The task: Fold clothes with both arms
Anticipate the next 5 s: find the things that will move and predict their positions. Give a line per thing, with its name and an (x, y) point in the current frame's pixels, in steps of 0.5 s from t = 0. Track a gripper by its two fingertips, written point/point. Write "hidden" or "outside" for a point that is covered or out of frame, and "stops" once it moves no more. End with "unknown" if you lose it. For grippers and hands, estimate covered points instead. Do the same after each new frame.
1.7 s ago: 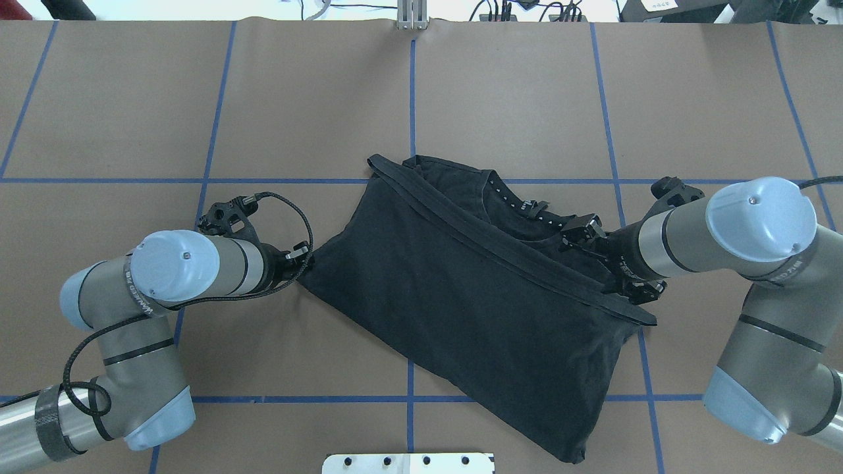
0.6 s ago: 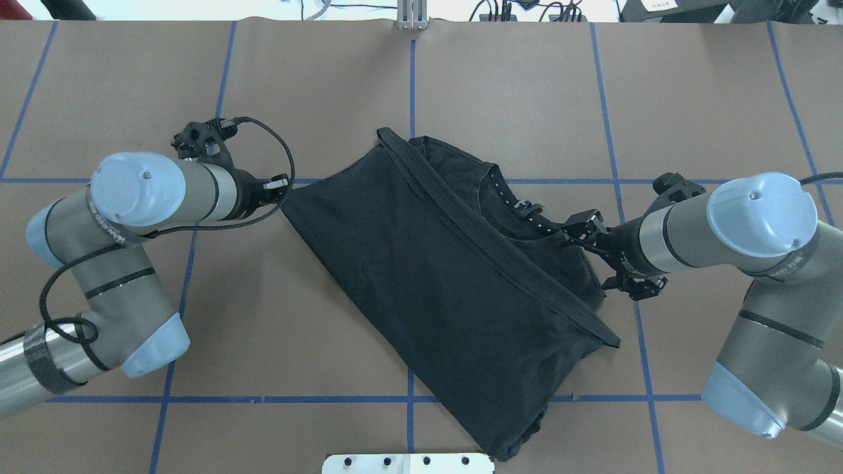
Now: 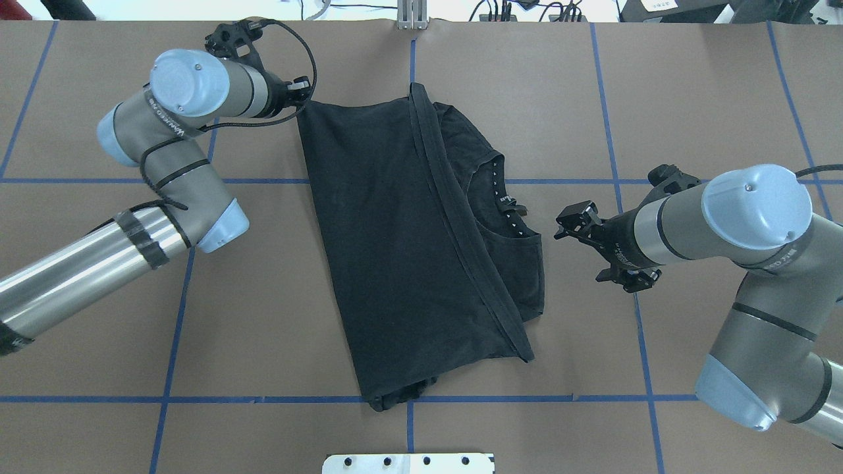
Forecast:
black t-shirt: (416, 240) (409, 222) (406, 215) stops
robot's left gripper: (299, 100)/(299, 100) (311, 62)/(312, 62) (286, 73)/(315, 64) (244, 107)/(273, 99) (227, 119)/(256, 111) (225, 122)/(253, 113) (227, 124)/(255, 115) (228, 123)/(257, 114) stops
robot's right gripper: (559, 236)/(598, 274) (545, 228)/(583, 266) (499, 221)/(538, 257) (458, 276)/(509, 285) (459, 321)/(500, 300) (464, 325)/(484, 308) (464, 337)/(484, 319) (469, 342)/(485, 328) (470, 345)/(484, 332) (477, 338)/(478, 337) (495, 317)/(495, 317)

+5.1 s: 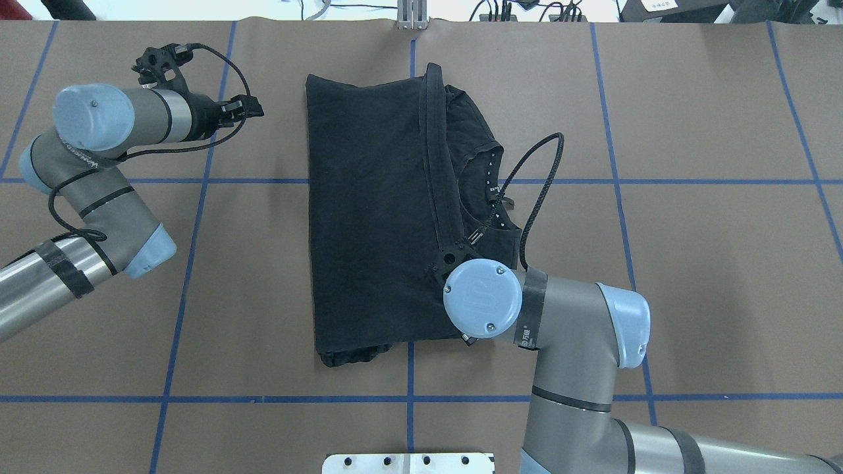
black t-shirt: (406, 215) (410, 219) (415, 223) stops
robot's right gripper: (499, 316)/(500, 316) (527, 330)/(528, 330) (534, 341)/(535, 340) (518, 348)/(542, 341) (484, 324)/(516, 326) (483, 308)/(516, 319) (498, 309)/(533, 324) (499, 307)/(532, 326) stops

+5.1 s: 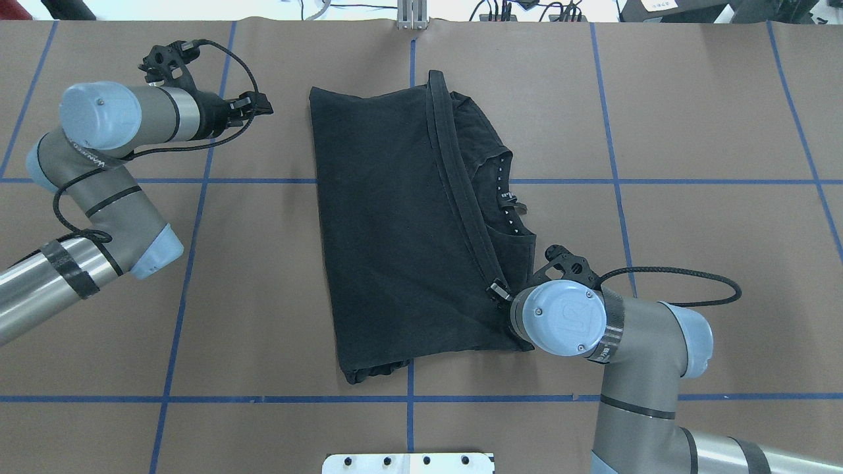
robot's right gripper: (504, 303)/(528, 324) (504, 304)/(530, 326) (502, 305)/(533, 331) (504, 310)/(532, 332) (504, 309)/(529, 330) (516, 316)/(520, 320) (517, 316)/(518, 317) (521, 321)/(523, 323) (518, 320)/(530, 329) stops

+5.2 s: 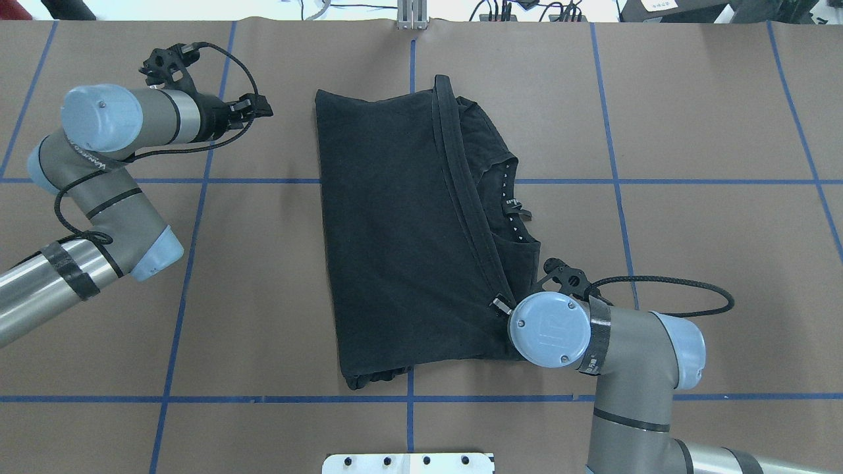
black t-shirt: (423, 232) (425, 234) (428, 237) (429, 238) (434, 246) (440, 255) (443, 260) (444, 262) stops
robot's left gripper: (243, 122)/(270, 110) (243, 122)/(271, 111) (243, 122)/(271, 111) (250, 119)/(277, 106) (307, 176)/(330, 154) (346, 299)/(370, 275) (345, 356)/(371, 333) (344, 395)/(369, 372) (348, 419)/(371, 398) (358, 413)/(365, 407) (362, 409)/(363, 409)
robot's right gripper: (513, 320)/(535, 338) (515, 322)/(533, 337) (522, 327)/(526, 331) (524, 324)/(526, 325) (529, 335)/(531, 336) (537, 348)/(539, 349) (536, 358)/(538, 360) stops

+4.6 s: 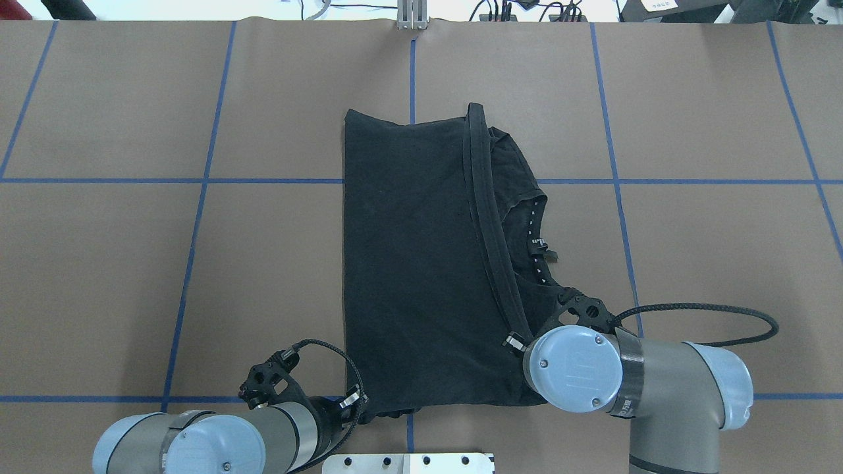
black t-shirt: (445, 265) (446, 267) (450, 280) (448, 246) (446, 223) (444, 209) (440, 201) stops
robot's left gripper: (362, 410)/(362, 409) (358, 411)/(359, 410) (357, 412)/(358, 411) (362, 311)/(363, 310) (339, 205)/(339, 204) (338, 157)/(338, 157) (335, 132)/(336, 131) (312, 98)/(325, 85) (279, 81)/(316, 54) (209, 84)/(253, 75) (86, 91)/(132, 107)
robot's right gripper: (536, 364)/(538, 366) (539, 365)/(541, 366) (550, 377)/(552, 379) (531, 303)/(533, 305) (522, 223)/(524, 224) (511, 174)/(513, 175) (504, 155)/(505, 157) (490, 102)/(512, 117) (495, 72)/(535, 97) (556, 78)/(600, 95) (662, 92)/(711, 95)

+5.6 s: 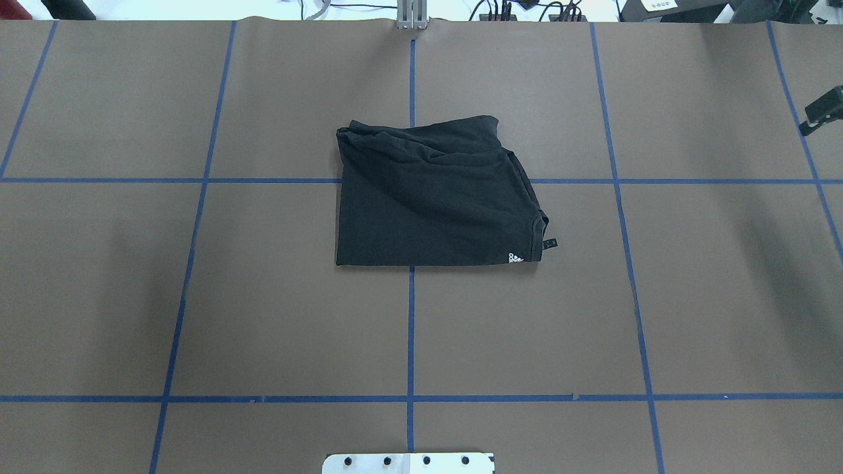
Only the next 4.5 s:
robot's right gripper: (803, 132)/outside outside outside outside outside outside stops

